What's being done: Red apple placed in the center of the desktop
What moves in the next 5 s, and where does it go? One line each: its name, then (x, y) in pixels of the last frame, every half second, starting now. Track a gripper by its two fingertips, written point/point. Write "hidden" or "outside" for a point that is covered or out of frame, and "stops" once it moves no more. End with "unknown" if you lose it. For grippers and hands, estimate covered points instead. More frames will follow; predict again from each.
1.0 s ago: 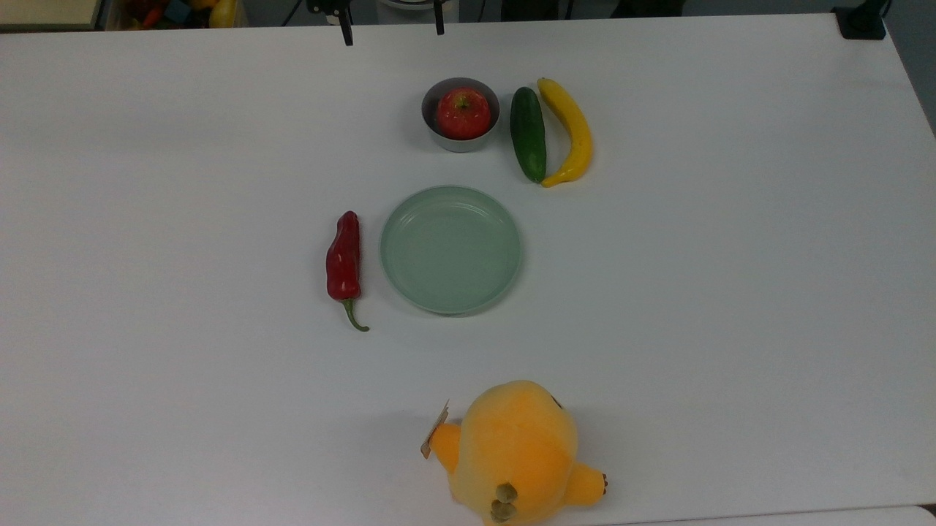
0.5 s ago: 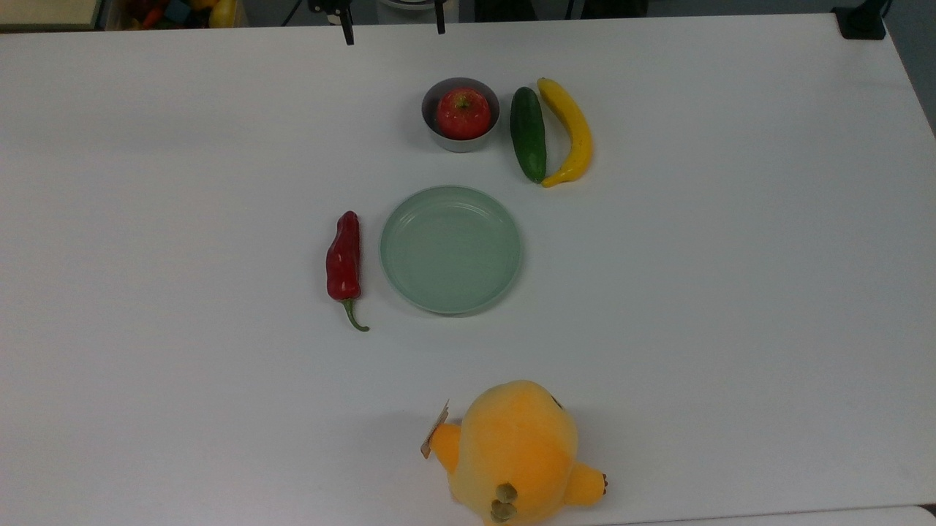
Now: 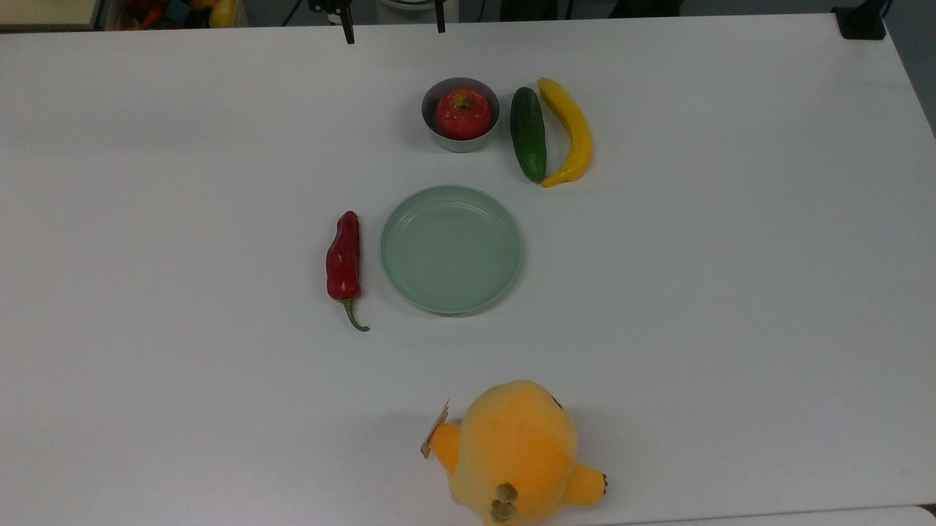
gripper: (354, 38)/(436, 27) (346, 30)/(429, 20) (351, 14)/(432, 3) outside outside (429, 20)/outside (443, 59)/(498, 35) (444, 92)/(498, 70) (441, 106)/(494, 86) (436, 114)/(484, 97) (435, 118)/(479, 101)

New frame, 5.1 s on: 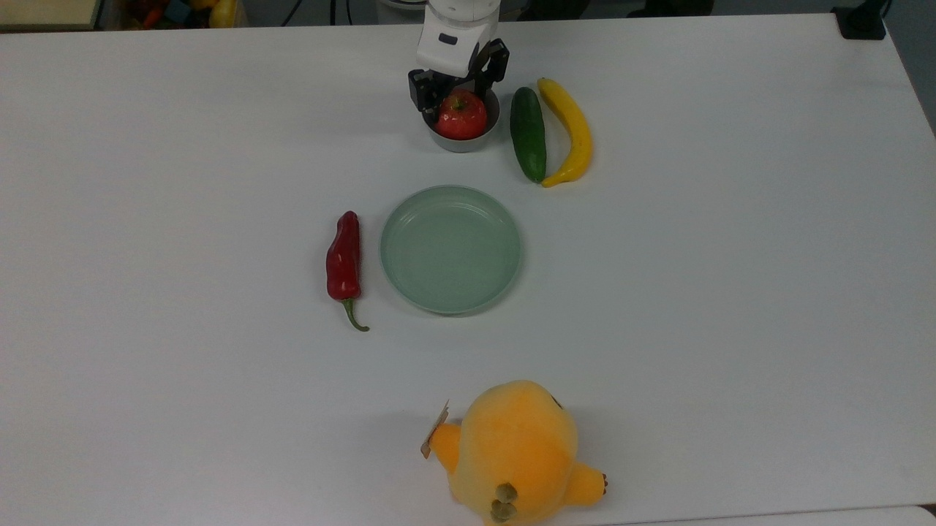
red apple: (462, 115) (456, 108) (445, 62) (434, 15) (369, 39) (285, 123) (249, 200) (258, 235) (267, 245) stops
gripper: (437, 118)/(477, 102) (433, 111)/(475, 95) (417, 62)/(468, 47) (399, 3)/outside (334, 27)/(398, 17) (255, 109)/(317, 107) (222, 189)/(279, 191) (235, 231)/(287, 233) (244, 238)/(296, 239) (239, 234)/(303, 235) (207, 170)/(281, 172)

